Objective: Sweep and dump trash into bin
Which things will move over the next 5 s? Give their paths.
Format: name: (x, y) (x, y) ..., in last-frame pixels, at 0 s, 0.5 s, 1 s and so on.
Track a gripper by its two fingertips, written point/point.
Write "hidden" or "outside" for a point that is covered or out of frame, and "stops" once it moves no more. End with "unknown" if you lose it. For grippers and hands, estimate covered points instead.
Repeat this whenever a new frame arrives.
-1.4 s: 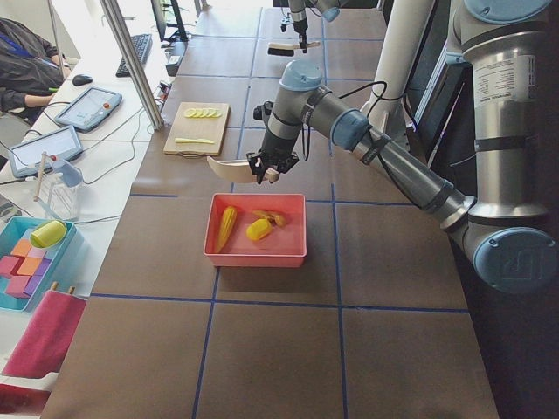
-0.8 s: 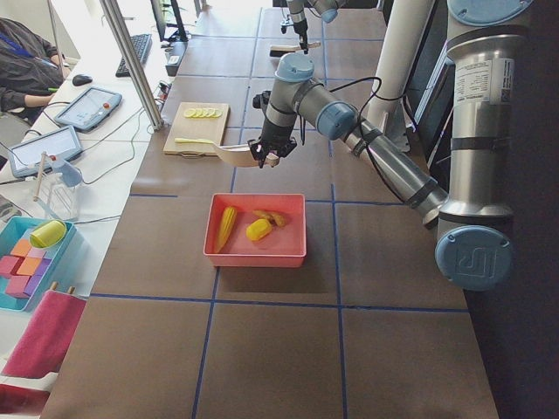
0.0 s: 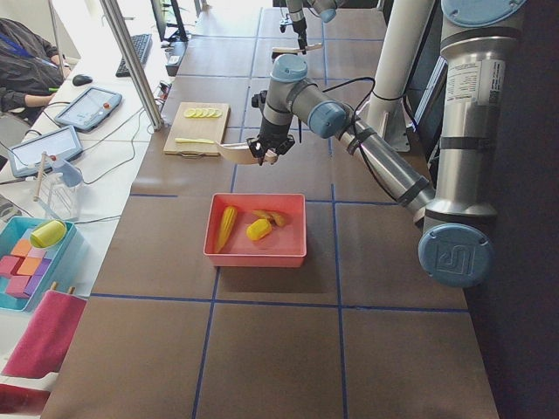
beige dustpan: (243, 154) (257, 151) (272, 147) (281, 144) (283, 143) stops
robot's left gripper: (261, 164)/(270, 163) (267, 166)/(276, 165) (276, 163)/(285, 163) (278, 156)/(287, 156) (277, 156)/(285, 156) (279, 157)/(286, 157) (277, 157)/(288, 157) (269, 155)/(291, 155) (263, 150)/(286, 147) (235, 173)/(255, 161) (232, 232)/(244, 210)
robot's right gripper: (305, 54)/(306, 46) (295, 42)/(297, 35) (287, 30)/(288, 22) (281, 17)/(280, 8) (281, 13)/(280, 4) (281, 13)/(280, 4) (280, 13)/(279, 4) (280, 13)/(279, 4) (279, 12)/(278, 4) (276, 10)/(275, 1) (277, 8)/(276, 0)

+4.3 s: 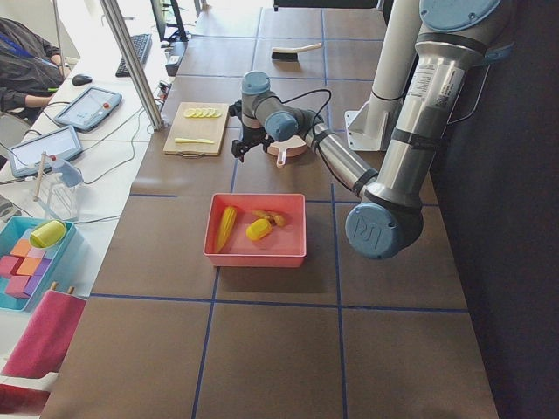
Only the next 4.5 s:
robot's left gripper: (244, 161)/(265, 153) (229, 211)/(245, 192) (243, 271)/(252, 243) (252, 294)/(258, 265) (249, 309)/(253, 278) (244, 314)/(251, 283) stops
robot's right gripper: (277, 11)/(275, 3) (276, 8)/outside (278, 8)/(278, 2) (280, 9)/(281, 2) (281, 9)/(282, 3) (283, 8)/(284, 2) (285, 5)/outside (281, 4)/outside stops

